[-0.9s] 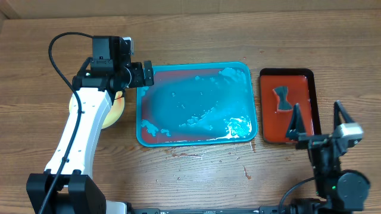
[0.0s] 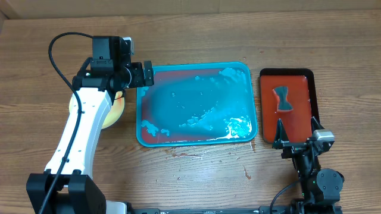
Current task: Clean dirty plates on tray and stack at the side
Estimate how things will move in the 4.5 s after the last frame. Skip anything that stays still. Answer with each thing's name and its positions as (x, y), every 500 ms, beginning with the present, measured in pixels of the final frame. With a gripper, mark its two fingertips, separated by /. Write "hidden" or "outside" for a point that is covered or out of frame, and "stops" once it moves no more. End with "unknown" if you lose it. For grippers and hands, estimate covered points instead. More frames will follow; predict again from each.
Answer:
robot's left gripper: (123, 75)/(152, 72) (123, 75)/(152, 72) (117, 73)/(147, 70) (114, 102)/(144, 102) (106, 121)/(137, 120) (104, 127)/(135, 125) stops

